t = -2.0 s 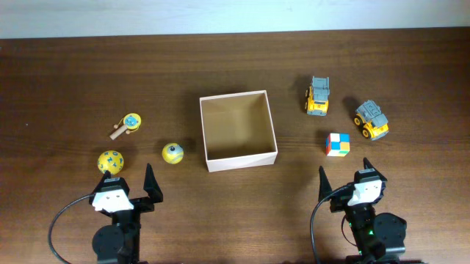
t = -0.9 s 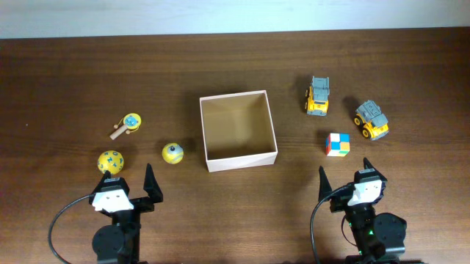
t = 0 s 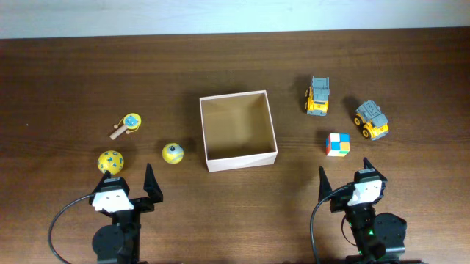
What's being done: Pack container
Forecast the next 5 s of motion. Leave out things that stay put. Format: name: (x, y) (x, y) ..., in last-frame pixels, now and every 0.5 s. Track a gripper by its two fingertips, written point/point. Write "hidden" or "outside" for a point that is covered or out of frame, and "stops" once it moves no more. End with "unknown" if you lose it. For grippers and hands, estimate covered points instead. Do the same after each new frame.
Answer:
robot's right gripper: (322, 167)/(360, 160) (322, 167)/(360, 160) (326, 165)/(365, 158) (339, 144)/(383, 138) (314, 124)/(350, 120) (306, 121)/(338, 120) (308, 106)/(340, 107) (305, 102)/(334, 103) (308, 96)/(335, 97) (308, 96)/(333, 97) (311, 93)/(330, 95)

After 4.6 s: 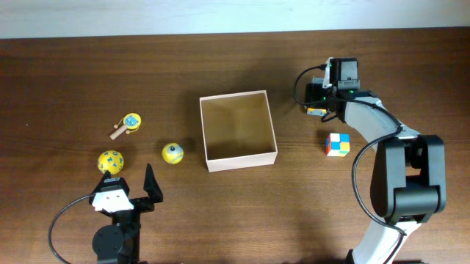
yellow and grey toy truck: (317, 96) (318, 96) (318, 96) (320, 95) (321, 89) (306, 82) (267, 86) (233, 106) (225, 113) (219, 118) (216, 120)
robot's right gripper: (308, 95)/(332, 96) (312, 94)/(329, 95) (315, 94)/(326, 95) (316, 95)/(326, 95) (320, 84)/(331, 85) (300, 73)/(311, 72) (250, 90)/(261, 86) (223, 108)/(234, 103) (216, 110)/(226, 106) (211, 116)/(222, 113) (210, 117)/(221, 114)

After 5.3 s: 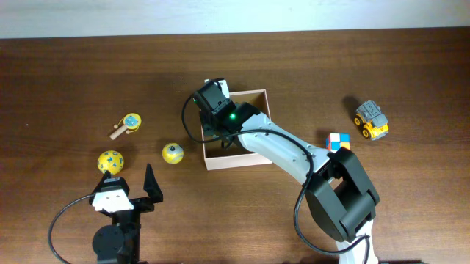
robot's right gripper: (210, 116)/(221, 114) (209, 117)/(222, 115) (207, 117)/(224, 114) (212, 116)/(231, 112) (227, 108)/(247, 103) (242, 114)/(259, 111) (240, 117)/(252, 114) (231, 122)/(242, 119) (224, 123)/(235, 120) (225, 125)/(236, 122) (232, 108)/(244, 104)

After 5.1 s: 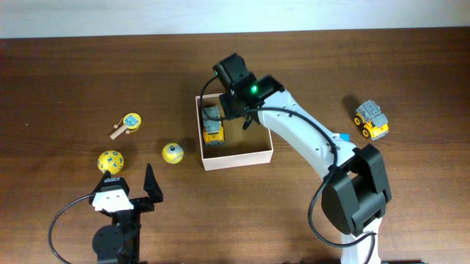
yellow and grey toy truck: (372, 120) hidden (372, 120) (372, 120) (372, 120) (372, 120) (371, 121) (366, 121) (353, 119) (352, 119) (349, 117)
robot's right gripper: (232, 103)/(244, 99) (297, 82)/(313, 83) (342, 89)/(379, 91) (360, 104)/(395, 104) (354, 118)/(385, 109) (364, 121)/(396, 114) (357, 127)/(387, 120) (349, 124)/(378, 118) (332, 117)/(362, 116) (332, 119)/(362, 124) (328, 111)/(355, 125)

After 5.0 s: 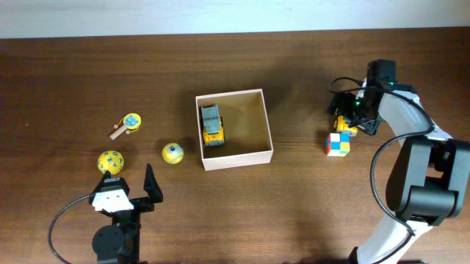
yellow and grey toy truck: (349, 117) (345, 114) (346, 114) (351, 115) (351, 115) (351, 115) (352, 115) (352, 113) (354, 113) (357, 110) (352, 88)
robot's right gripper: (328, 111)/(355, 125) (329, 112)/(357, 122) (336, 112)/(354, 120) (341, 114)/(358, 120) (340, 114)/(362, 117) (340, 115)/(362, 118) (340, 117)/(358, 120) (339, 113)/(361, 116) (346, 113)/(362, 115) (346, 113)/(363, 116) (343, 88)/(361, 89)

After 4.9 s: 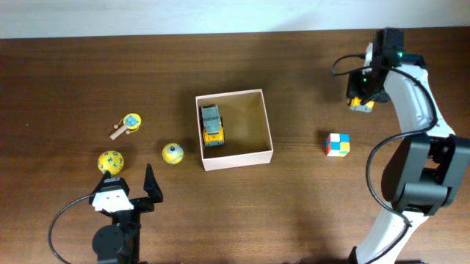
yellow and grey toy truck: (362, 91) (312, 75) (263, 95) (243, 108) (246, 113) (247, 118) (247, 118) (248, 118) (249, 119) stops
robot's right gripper: (348, 92)/(366, 95) (295, 80)/(313, 79) (239, 106)/(255, 99) (231, 113)/(249, 108) (236, 119)/(254, 115) (236, 122)/(253, 119) (237, 120)/(255, 116) (236, 120)/(257, 116) (236, 120)/(256, 115) (232, 109)/(254, 103) (233, 115)/(236, 114)

